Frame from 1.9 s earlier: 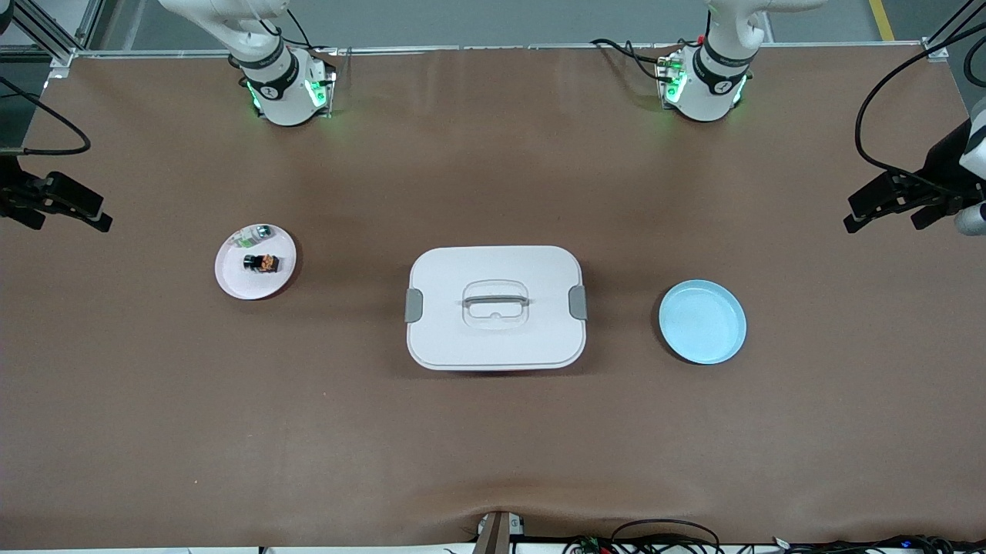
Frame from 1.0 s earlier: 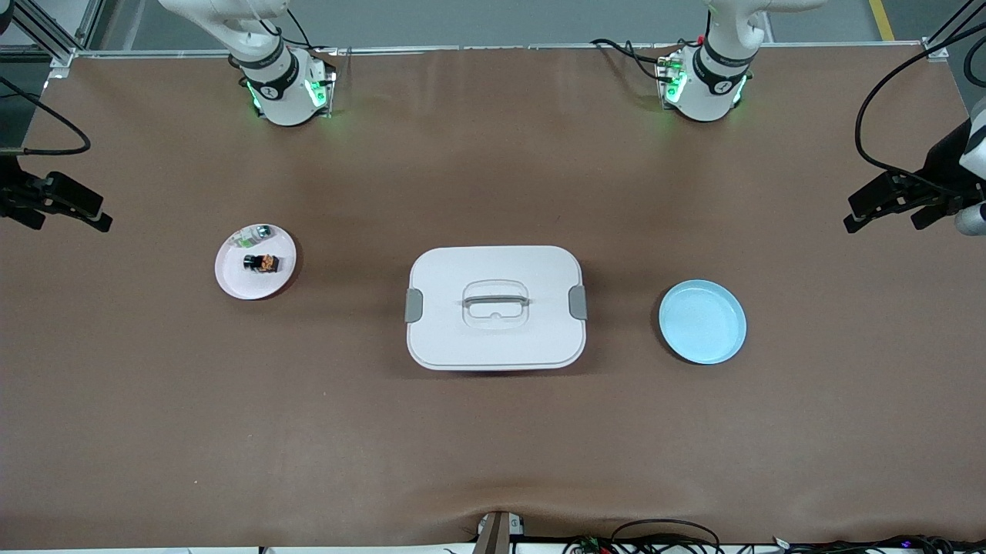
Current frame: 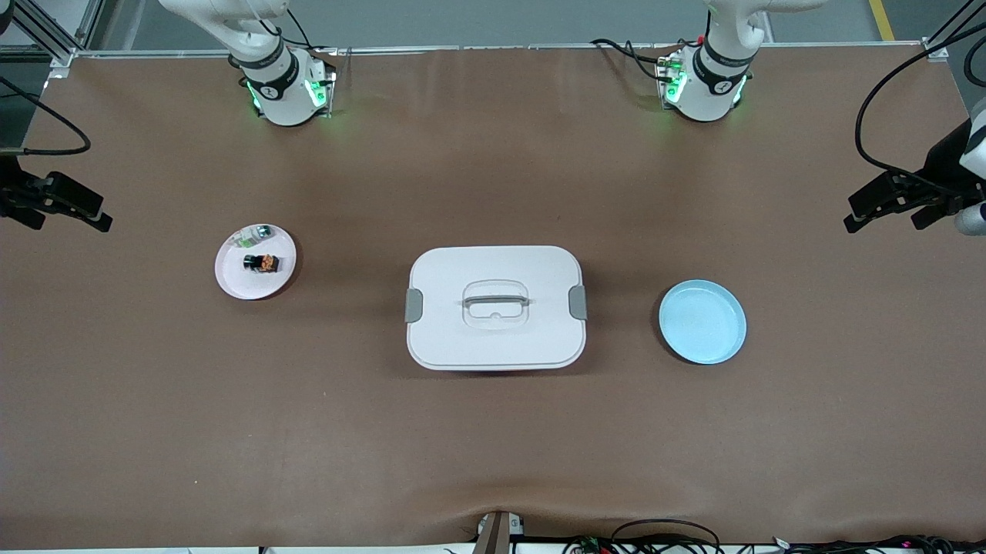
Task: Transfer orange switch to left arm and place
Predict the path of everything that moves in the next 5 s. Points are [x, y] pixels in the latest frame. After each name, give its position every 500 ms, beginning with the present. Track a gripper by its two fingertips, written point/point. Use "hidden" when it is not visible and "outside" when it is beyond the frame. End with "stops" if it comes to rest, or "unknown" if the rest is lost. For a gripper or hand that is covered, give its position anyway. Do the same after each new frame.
robot's left gripper: [849, 228]/[911, 225] [849, 228]/[912, 225] [849, 228]/[912, 225] [850, 228]/[912, 225] [850, 228]/[912, 225] [850, 228]/[913, 225] [850, 228]/[913, 225] [850, 228]/[913, 225] [850, 228]/[913, 225] [848, 234]/[909, 230] [832, 236]/[887, 235]
robot's right gripper: [44, 224]/[107, 226] [44, 224]/[106, 226] [44, 224]/[106, 226] [50, 227]/[111, 230] [129, 270]/[179, 272] [145, 274]/[193, 276] [180, 260]/[223, 263] [206, 256]/[248, 257] [215, 259]/[256, 258] [232, 262]/[270, 261] [239, 266]/[276, 266]

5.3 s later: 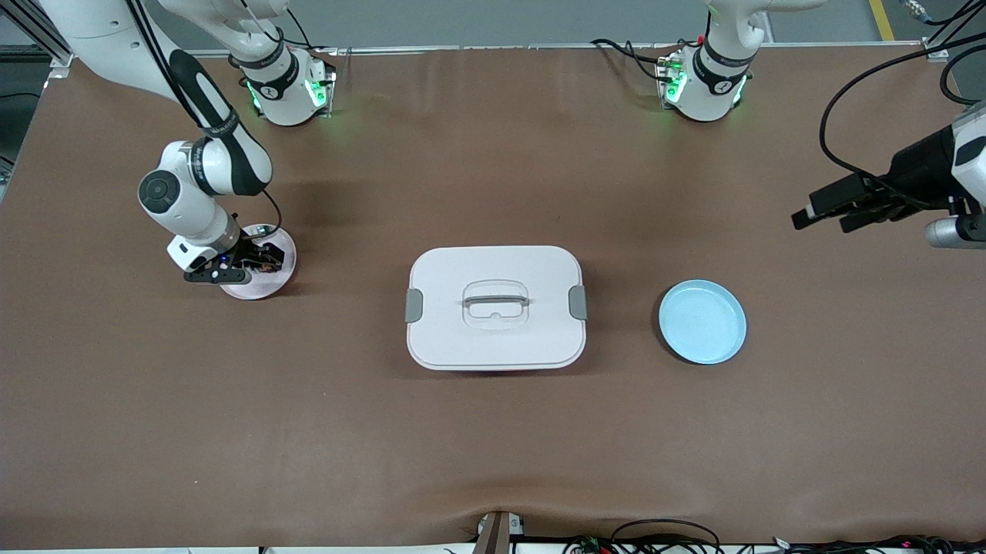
orange and black switch: [262, 263] [262, 263] [257, 259] [248, 255] [231, 250] [240, 246] [305, 245] [375, 248] [411, 261] [425, 266] [430, 266]
robot's left gripper: [794, 223]/[838, 227] [690, 210]/[722, 215] [572, 226]/[609, 227] [516, 221]/[555, 221] [469, 211]/[513, 224] [434, 212]/[479, 228] [423, 226]/[463, 236] [408, 232]/[446, 240] [404, 231]/[441, 237] [410, 242]/[447, 248] [413, 246]/[450, 251]
robot's right gripper: [239, 266]/[276, 266] [240, 266]/[275, 266] [241, 267]/[269, 267] [225, 262]/[254, 263] [213, 250]/[241, 254] [223, 234]/[252, 247] [287, 227]/[309, 253] [370, 222]/[390, 255] [407, 238]/[424, 275] [422, 241]/[437, 279] [425, 239]/[438, 278]

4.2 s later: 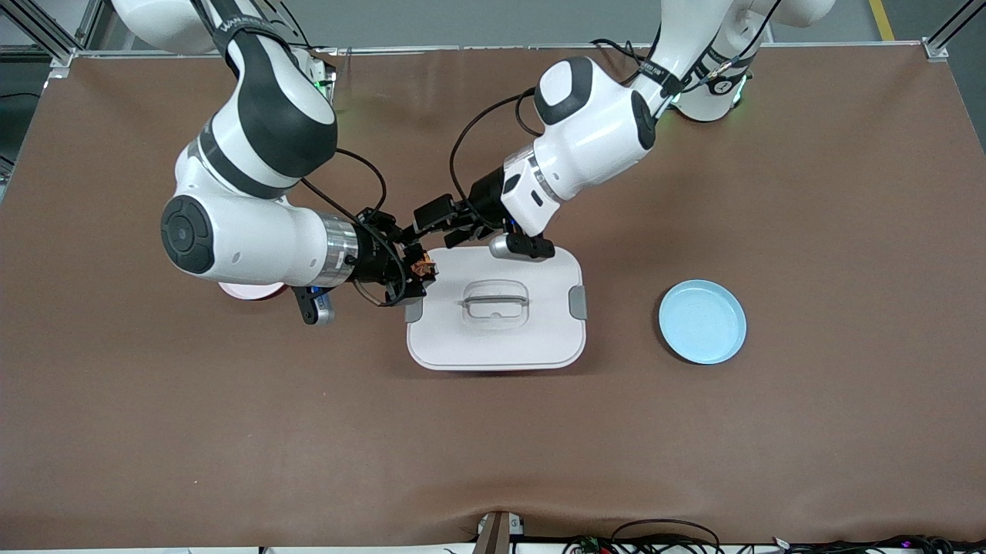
orange and black switch: [422, 266] [427, 266] [433, 266] [435, 267] [436, 268] [437, 269] [475, 254] [537, 229] [618, 208] [690, 229] [753, 265]
robot's left gripper: [406, 237]/[443, 242] [412, 245]/[449, 250] [413, 247]/[447, 252] [417, 252]/[433, 254] [418, 252]/[433, 254] [419, 252]/[434, 254] [425, 240]/[441, 243] [510, 210]/[527, 216] [603, 182]/[623, 188] [671, 212]/[692, 211] [729, 254]/[746, 243]
robot's right gripper: [416, 241]/[431, 279] [423, 240]/[437, 278] [430, 238]/[442, 278] [435, 242]/[447, 281] [436, 242]/[447, 281] [424, 239]/[439, 293] [348, 247]/[371, 296] [255, 256]/[291, 290] [168, 280]/[222, 286] [115, 291]/[179, 288] [68, 280]/[137, 281]

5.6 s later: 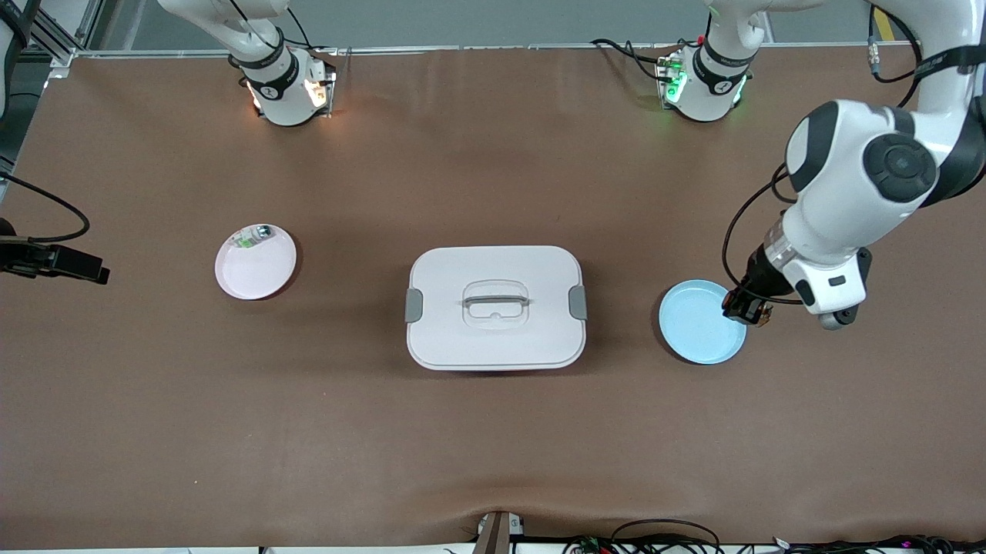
orange and black switch: [753, 312] [737, 323] [727, 323] [724, 319] [718, 318] [710, 317] [702, 319] stops
robot's left gripper: [729, 315]/[736, 298] [723, 330]/[725, 312] [716, 329]/[717, 312] [715, 325]/[717, 307] [709, 319]/[711, 302] [700, 321]/[702, 305] [693, 325]/[695, 309] [692, 327]/[694, 310] [698, 350]/[702, 311] [723, 367]/[740, 329] [741, 362]/[781, 341]
robot's right gripper: [39, 271]/[104, 277] [55, 266]/[117, 274] [65, 250]/[124, 259] [51, 246]/[112, 257] [47, 238]/[106, 248] [44, 226]/[104, 236] stops

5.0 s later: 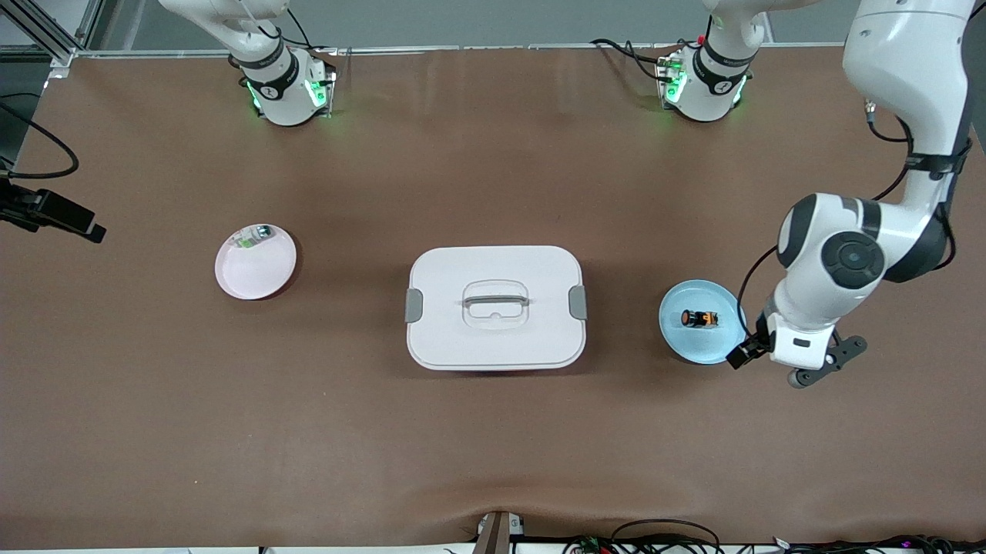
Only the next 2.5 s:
robot's left gripper: [738, 363]/[776, 340] [797, 351]/[849, 349] [853, 338]/[915, 336] [874, 304]/[936, 298] [881, 289]/[948, 284] [873, 277]/[941, 273]

